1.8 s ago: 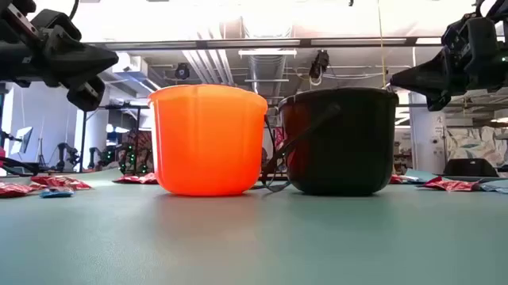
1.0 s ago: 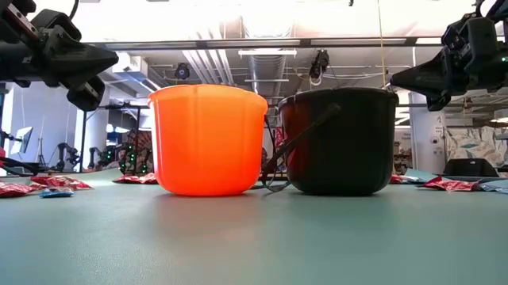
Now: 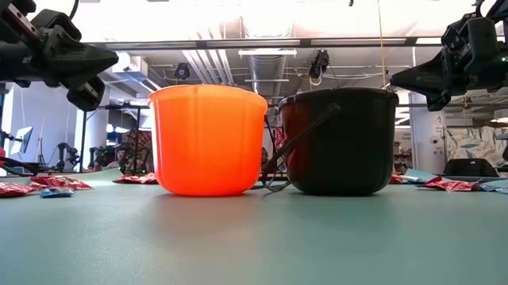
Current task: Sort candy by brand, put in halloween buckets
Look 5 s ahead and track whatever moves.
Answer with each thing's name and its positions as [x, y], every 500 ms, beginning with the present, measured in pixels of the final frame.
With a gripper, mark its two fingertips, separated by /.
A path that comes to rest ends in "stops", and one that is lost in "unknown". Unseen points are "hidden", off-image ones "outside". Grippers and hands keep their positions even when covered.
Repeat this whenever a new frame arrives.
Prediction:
red candy packet: [61, 183] [61, 183] [61, 183] [61, 183] [61, 183] [61, 183] [61, 183] [61, 183] [61, 183] [66, 183] [103, 155]
robot's left gripper: [116, 58]/[116, 58] [115, 58]/[115, 58] [116, 58]/[116, 58] [116, 58]/[116, 58] [116, 58]/[116, 58] [116, 58]/[116, 58] [129, 50]/[129, 50] [94, 115]/[96, 114] [63, 162]/[88, 162] [42, 197]/[67, 201] [97, 188]/[100, 188]

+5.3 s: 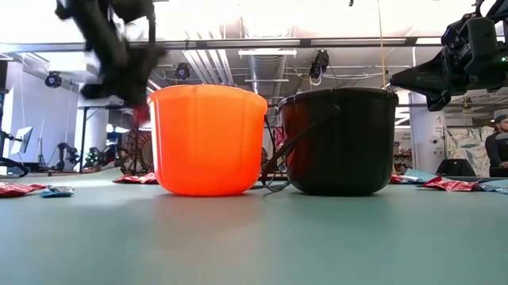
orange bucket: [208, 139] [208, 139] [211, 140] [218, 140] [222, 141] [222, 141] [226, 140] [236, 139] [233, 139] [216, 140] [210, 140]
black bucket: [339, 141] [339, 141] [339, 141] [339, 141] [339, 141] [339, 141] [344, 140] [356, 136] [362, 136] stops
red candy packet: [141, 113] [189, 51] hidden hidden hidden hidden hidden hidden hidden hidden hidden
red candy packet: [152, 179] [152, 179] [152, 179] [152, 179] [152, 179] [149, 179] [158, 156] [189, 102] [208, 69] hidden hidden
red candy packet: [129, 180] [129, 180] [129, 180] [129, 180] [129, 180] [127, 179] [127, 179] [136, 180] [142, 180] stops
robot's left gripper: [149, 114]/[150, 114] [216, 76]/[217, 76] [220, 150]/[224, 149] [211, 96]/[232, 90] [155, 130]/[175, 135] [142, 181]/[164, 180] [148, 184]/[154, 184] [172, 145]/[174, 145] [211, 66]/[212, 64] [220, 128]/[224, 125] [186, 97]/[201, 93]
robot's right gripper: [394, 85]/[394, 86] [394, 85]/[394, 86] [393, 82]/[393, 83] [393, 83]/[393, 85] [389, 65]/[390, 79] [376, 72]/[382, 85] [371, 69]/[378, 81] [375, 58]/[376, 74] [377, 34]/[374, 53] [350, 40]/[350, 56] [330, 19]/[333, 33]

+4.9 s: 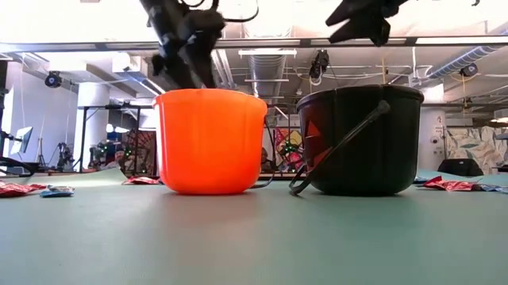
orange bucket: [210, 140] [210, 140] [210, 140] [210, 140] [210, 140] [210, 140] [206, 140] [205, 140] [205, 140] [199, 139] [195, 139]
red candy packet: [142, 180] [142, 180] [142, 180] [144, 175] [143, 149] [206, 60] hidden hidden hidden hidden hidden
robot's left gripper: [198, 101]/[212, 93] [140, 135]/[164, 136] [131, 181]/[157, 184] [131, 187]/[147, 189] [156, 153]/[162, 153] [211, 66]/[215, 61] [208, 114]/[220, 105] [105, 67]/[112, 50] [33, 134]/[13, 134] [0, 174]/outside [41, 143]/[31, 141]
robot's right gripper: [331, 24]/[334, 37] [331, 16]/[334, 32] [328, 18]/[330, 36] [342, 14]/[343, 31] outside/[354, 6] outside outside/[346, 0] outside/[341, 10] outside/[344, 4] outside outside/[374, 7]

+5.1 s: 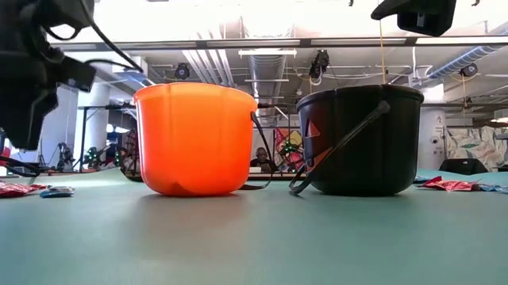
red candy packet: [14, 190] [17, 184] [17, 179] [67, 97] hidden hidden hidden hidden hidden hidden hidden
robot's left gripper: [29, 152]/[18, 150] [3, 190]/outside outside [43, 120]/[42, 120] [188, 57]/[189, 56] [217, 117]/[222, 116] [217, 44]/[235, 28] outside outside outside [339, 118]/[398, 88]
robot's right gripper: outside/[374, 11] outside/[366, 25] [363, 3]/[369, 36] [380, 5]/[383, 35] outside/[409, 25] outside outside outside outside outside/[424, 10] outside

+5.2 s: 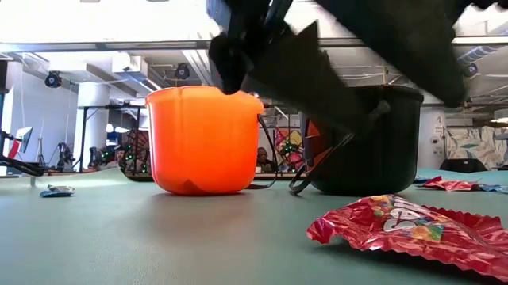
red candy packet: [414, 232] [414, 238] [369, 219] [309, 138] [260, 34] hidden hidden hidden hidden hidden hidden
robot's left gripper: [376, 123]/[459, 90] [366, 214]/[449, 231] [339, 257]/[371, 269] [335, 62]/[339, 59] [242, 66]/[243, 66] [203, 129]/[206, 129] [218, 62]/[243, 55] [221, 30]/[247, 18] outside outside outside
robot's right gripper: outside outside/[382, 18] [414, 12]/[405, 27] [413, 35]/[405, 47] [410, 44]/[402, 56] stops

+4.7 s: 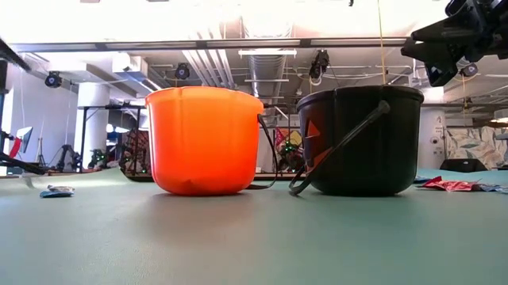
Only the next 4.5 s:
robot's left gripper: outside outside outside outside [192, 38]/[192, 38] [221, 128]/[221, 128] [219, 137]/[225, 134] [190, 90]/[207, 90] [171, 155]/[190, 153] [162, 177]/[182, 178]
robot's right gripper: [409, 46]/[402, 56] [409, 45]/[402, 56] [409, 45]/[402, 56] [409, 45]/[402, 56] [409, 45]/[402, 56] [407, 40]/[401, 49] [397, 66]/[396, 75] [396, 82]/[397, 89] [395, 69]/[396, 76] [388, 72]/[389, 78]

